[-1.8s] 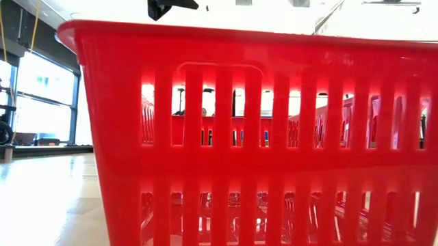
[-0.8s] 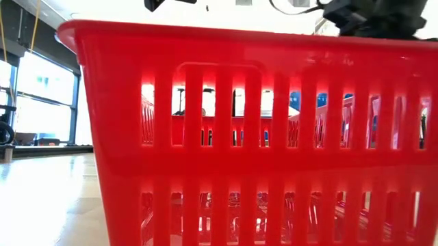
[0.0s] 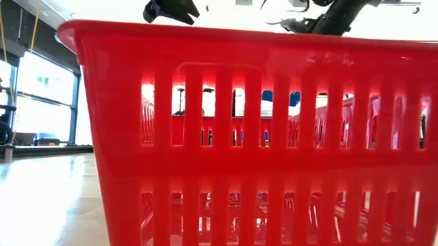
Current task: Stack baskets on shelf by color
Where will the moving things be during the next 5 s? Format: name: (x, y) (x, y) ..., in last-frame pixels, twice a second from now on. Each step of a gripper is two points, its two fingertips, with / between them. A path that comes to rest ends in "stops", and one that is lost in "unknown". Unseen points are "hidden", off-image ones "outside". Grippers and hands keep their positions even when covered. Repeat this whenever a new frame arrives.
blue plastic basket: (284, 79) hidden (266, 72) (264, 91) (260, 99) (258, 100) (258, 101) (257, 102) (257, 104) (261, 107) (261, 115)
left gripper: (148, 23)/(151, 23) (150, 41)/(152, 41) (151, 54)/(154, 54) (151, 55)/(154, 55) (151, 55)/(154, 55) (151, 55)/(154, 55) (151, 55)/(154, 55) (151, 55)/(154, 55) (151, 55)/(154, 55) (151, 55)/(154, 55) (152, 61)/(155, 61)
right gripper: (297, 74)/(300, 74) (285, 67)/(288, 67) (276, 70)/(280, 70) (272, 87)/(276, 87) (270, 94)/(273, 94) (267, 99)/(271, 99) (266, 100)/(270, 100) (268, 101)/(272, 101) (270, 100)/(274, 100) (272, 100)/(276, 100) (273, 100)/(283, 100)

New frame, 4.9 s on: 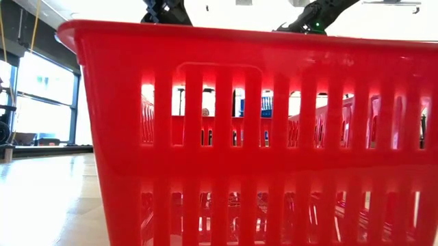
blue plastic basket: (261, 113) (259, 122) (259, 125) stops
left gripper: (152, 59)/(155, 59) (154, 65)/(157, 65) (156, 70)/(159, 70) (157, 72)/(160, 72) (157, 72)/(160, 72) (155, 75)/(158, 75) (149, 79)/(154, 79) (148, 82)/(159, 82) (152, 96)/(168, 94) (159, 109)/(173, 107) (166, 119)/(177, 118)
right gripper: (273, 101)/(282, 101) (275, 97)/(285, 97) (277, 95)/(288, 95) (280, 106)/(289, 106) (282, 113)/(288, 113) (284, 109)/(291, 109) (284, 94)/(290, 94) (277, 79)/(283, 79) (278, 71)/(283, 71) (280, 65)/(285, 65) (281, 58)/(287, 58)

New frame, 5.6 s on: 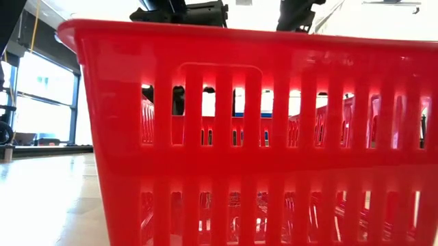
black plastic basket: (186, 139) (203, 123) (232, 93) hidden hidden hidden (263, 69) (275, 48) (289, 54) (295, 77) (301, 100)
left gripper: (175, 130)/(181, 130) (188, 113)/(192, 113) (211, 89)/(215, 89) (222, 77)/(225, 77) (229, 69)/(232, 69) (235, 61)/(239, 61) (230, 63)/(239, 63) (211, 62)/(223, 62) (195, 66)/(207, 66) (194, 69)/(205, 69) (192, 71)/(203, 71)
right gripper: (283, 51)/(288, 51) (279, 28)/(283, 27) (261, 19)/(279, 21) (262, 30)/(280, 33) (267, 44)/(284, 47) (273, 59)/(287, 61) (281, 60)/(285, 60) (286, 46)/(290, 46) (295, 51)/(299, 51) (306, 78)/(310, 78) (317, 105)/(320, 105)

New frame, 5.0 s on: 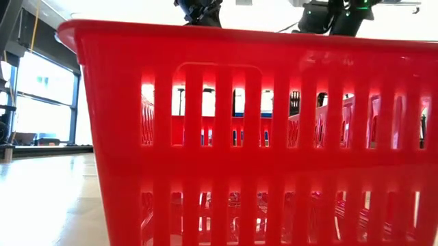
black plastic basket: (301, 100) (304, 110) (304, 115) (303, 120) (303, 125) stops
red plastic basket: (261, 138) (261, 138) (261, 138) (261, 138) (261, 138) (261, 138) (261, 138) (261, 138) (261, 138) (261, 138) (277, 139)
left gripper: (192, 71)/(203, 71) (192, 71)/(203, 71) (192, 71)/(203, 71) (190, 72)/(200, 72) (185, 75)/(193, 75) (177, 78)/(182, 78) (166, 77)/(170, 77) (151, 73)/(154, 73) (145, 71)/(148, 71) stops
right gripper: (317, 105)/(320, 105) (316, 111)/(320, 111) (321, 105)/(327, 105) (320, 83)/(331, 84) (310, 41)/(329, 45) outside outside outside outside outside outside

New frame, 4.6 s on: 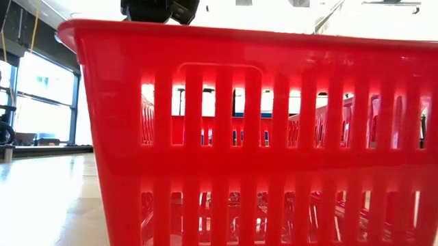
red plastic basket: (261, 138) (281, 139) (301, 141) (320, 142) (341, 125) (362, 109) (368, 92) (362, 74) (357, 72) (350, 77) (347, 91)
left gripper: (146, 71)/(149, 71) (146, 71)/(149, 71) (146, 71)/(150, 71) (146, 70)/(150, 70) (146, 70)/(150, 70) (145, 70)/(149, 70) (154, 73)/(157, 73) (168, 77)/(171, 76) (172, 85)/(176, 84) (172, 91)/(176, 91) (173, 94)/(177, 93)
right gripper: outside outside outside (404, 167)/(421, 179) (406, 139)/(418, 147) (407, 111)/(415, 115) (394, 90)/(399, 92) (371, 74)/(375, 75) (359, 72)/(363, 73) (354, 79)/(357, 80) (354, 92)/(357, 92)

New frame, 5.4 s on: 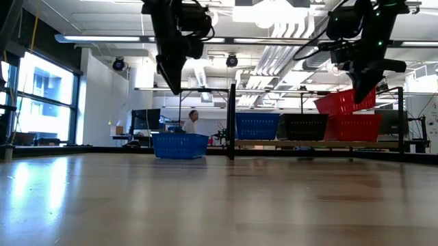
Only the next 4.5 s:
red plastic basket: (346, 103) (346, 105) (347, 108) (348, 111) (350, 118) (353, 124) stops
left gripper: (174, 95)/(178, 94) (176, 95)/(179, 94) (177, 94)/(181, 94) (179, 94)/(182, 94) (178, 94)/(182, 94) (178, 94)/(181, 94) (170, 96)/(173, 96) (168, 100)/(172, 99) (160, 120)/(166, 121) (168, 126)/(171, 126)
right gripper: (355, 103)/(359, 103) (354, 106)/(358, 106) (353, 108)/(357, 108) (352, 109)/(356, 109) (352, 104)/(356, 104) (351, 98)/(357, 99) (340, 86)/(344, 87) (337, 83)/(341, 85) (329, 80)/(334, 83) (325, 79)/(330, 81)

